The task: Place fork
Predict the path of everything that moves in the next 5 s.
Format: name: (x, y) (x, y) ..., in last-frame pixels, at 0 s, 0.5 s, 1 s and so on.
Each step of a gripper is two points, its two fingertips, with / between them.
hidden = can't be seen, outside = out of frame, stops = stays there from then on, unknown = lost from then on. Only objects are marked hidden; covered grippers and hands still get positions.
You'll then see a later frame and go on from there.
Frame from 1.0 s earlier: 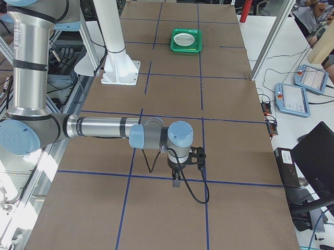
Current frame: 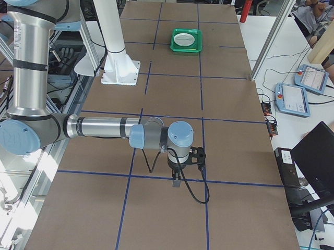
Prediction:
pale green plastic fork: (184, 40) (184, 40) (184, 40) (184, 40) (184, 40) (184, 40) (184, 40) (184, 39) (183, 38) (183, 36) (183, 32)

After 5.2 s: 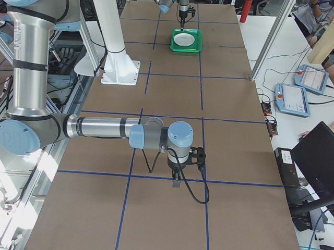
right gripper: (182, 31)/(182, 30) (183, 31)/(183, 30) (183, 31)/(183, 30) (188, 24)/(188, 22) outside outside outside outside outside outside outside

